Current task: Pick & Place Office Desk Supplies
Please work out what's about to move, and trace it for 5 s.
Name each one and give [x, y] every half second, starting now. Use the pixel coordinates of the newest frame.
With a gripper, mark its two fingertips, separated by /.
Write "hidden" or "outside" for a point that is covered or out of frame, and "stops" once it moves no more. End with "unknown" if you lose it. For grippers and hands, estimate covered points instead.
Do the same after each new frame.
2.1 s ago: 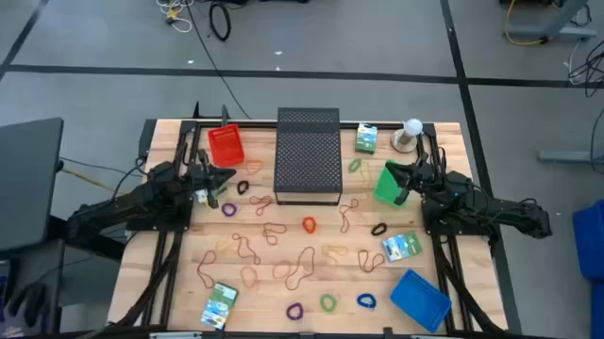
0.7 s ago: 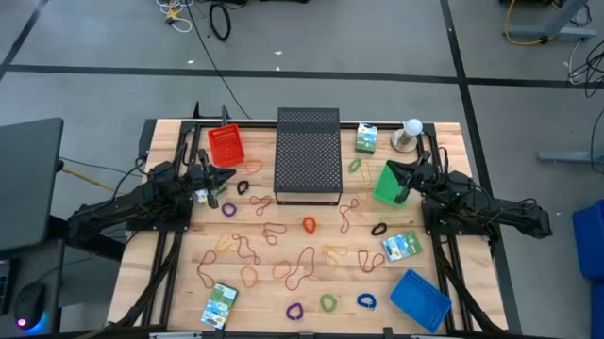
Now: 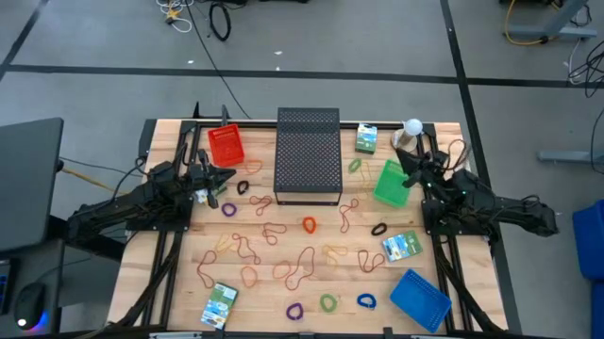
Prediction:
green plastic basket: [394, 184] [394, 184] [394, 184] [394, 184] [393, 184] [393, 184] [394, 179] [379, 159] [351, 136] [337, 127] [332, 124]
robot's left gripper: [236, 171]/[237, 172] [236, 170]/[236, 172] [228, 156]/[229, 158] [216, 147]/[217, 148] [216, 144]/[216, 145] [235, 156]/[235, 157] [233, 148]/[233, 148] stops
robot's right gripper: [394, 149]/[394, 149] [380, 134]/[381, 133] [385, 160]/[386, 160] [384, 179]/[387, 180] [382, 177]/[389, 180] [377, 179]/[385, 181] [379, 179]/[379, 179] [372, 151]/[372, 151] [332, 127]/[333, 127] [321, 122]/[322, 122] [314, 124]/[316, 124]

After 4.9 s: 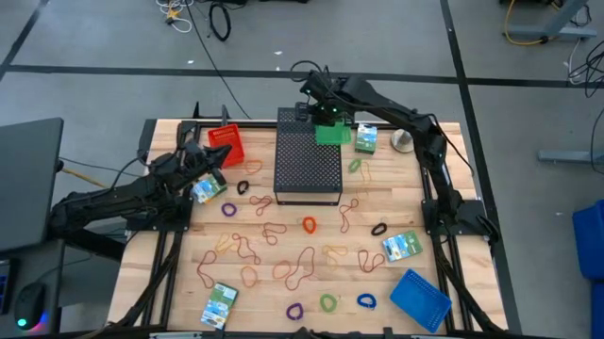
robot's left gripper: [232, 145]/[233, 146] [232, 146]/[233, 147] [230, 143]/[231, 143] [231, 143]/[232, 144] [232, 144]/[233, 144] [232, 144]/[233, 145] [232, 144]/[233, 145] [232, 144]/[233, 145] [232, 144]/[233, 145] [232, 139]/[233, 139] [215, 142]/[219, 141]
robot's right gripper: [316, 124]/[317, 124] [308, 119]/[317, 120] [342, 106]/[344, 106] [340, 116]/[349, 114] [334, 118]/[339, 118] [338, 115]/[340, 115] [342, 114]/[344, 114] [341, 116]/[344, 116] [341, 113]/[348, 114] [358, 126]/[359, 126] [367, 134]/[368, 133]

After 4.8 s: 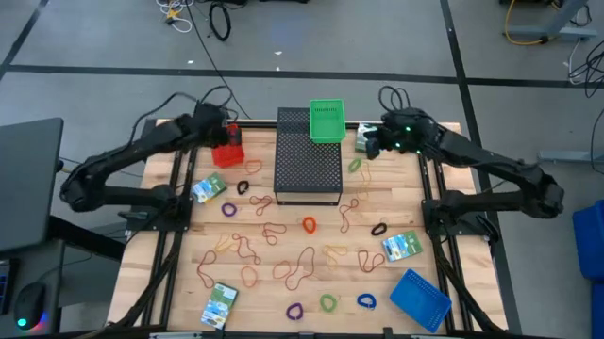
red plastic basket: [226, 145] [226, 145] [229, 144] [233, 143] [236, 135] [239, 126] [246, 115] [268, 107] [286, 118] stops
robot's left gripper: [227, 136]/[228, 136] [207, 146]/[216, 144] [210, 152]/[217, 150] [218, 148]/[222, 148] [215, 147]/[224, 146] [227, 146]/[227, 146] [236, 114]/[236, 114] [258, 115]/[259, 114] [276, 124]/[276, 123] stops

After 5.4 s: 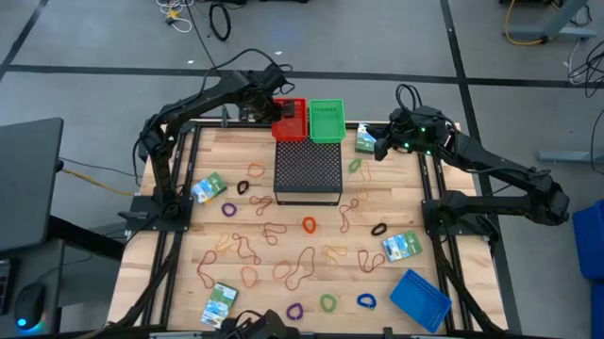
blue plastic basket: [420, 300] [420, 300] [420, 300] [420, 300] [420, 300] [420, 300] [420, 300] [420, 300] [415, 302] [389, 303] [346, 268]
robot's left gripper: [274, 121]/[280, 121] [279, 119]/[284, 119] [273, 109]/[276, 111] [282, 99]/[282, 99] [273, 108]/[273, 108] [270, 137]/[270, 137] [271, 154]/[271, 154] [273, 158]/[273, 159] [273, 161]/[274, 162] stops
robot's right gripper: [366, 129]/[367, 129] [366, 130]/[367, 129] [354, 125]/[355, 125] [348, 123]/[348, 123] [346, 122]/[346, 122] [372, 151]/[372, 150] [409, 216]/[409, 216] [408, 280]/[402, 271] [403, 282]/[399, 278] [384, 277]/[384, 277] [333, 245]/[333, 245]

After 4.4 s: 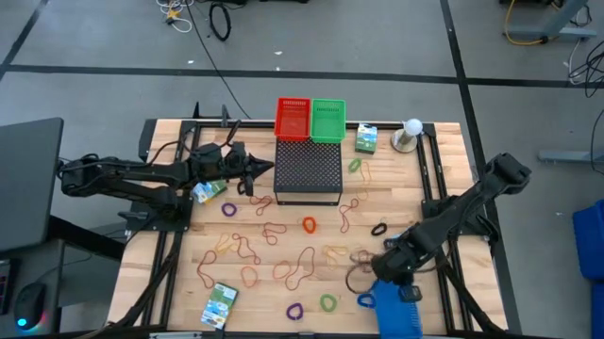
blue plastic basket: [397, 310] [354, 275] [311, 240] [313, 242] [313, 242] [313, 242] [313, 242] [313, 242] [313, 242] [314, 242] [314, 228]
robot's left gripper: [274, 164]/[274, 164] [274, 164]/[274, 164] [274, 165]/[274, 165] [271, 163]/[271, 163] [267, 162]/[267, 162] [265, 174]/[265, 174] [263, 182]/[263, 182] [256, 186]/[256, 187] [257, 191]/[257, 191] stops
robot's right gripper: [394, 282]/[394, 282] [339, 244]/[339, 244] [332, 245]/[334, 245] [341, 244]/[350, 242] [348, 236]/[349, 235] [351, 237]/[351, 235] [343, 233]/[343, 232] [322, 248]/[323, 240] [312, 266]/[313, 257] [315, 263]/[315, 257] [311, 260]/[311, 259]

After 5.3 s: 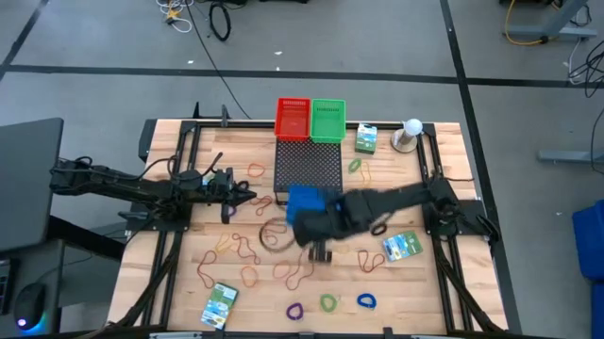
blue plastic basket: [312, 206] [310, 175] [307, 163] stops
robot's left gripper: [257, 195]/[257, 195] [257, 192]/[257, 192] [257, 189]/[257, 190] [257, 190]/[257, 190] [257, 190]/[257, 190] [257, 190]/[257, 190] [257, 191]/[257, 191] [257, 190]/[257, 190] [257, 192]/[257, 192] [261, 210]/[261, 210] [278, 227]/[278, 227]
robot's right gripper: [313, 225]/[313, 225] [313, 180]/[313, 179] [308, 180]/[308, 179] [308, 177]/[308, 174] [308, 177]/[309, 171] [307, 175]/[308, 172] [307, 176]/[308, 172] [303, 174]/[306, 164] [310, 196]/[310, 195] [343, 212]/[344, 211] [368, 205]/[368, 205]

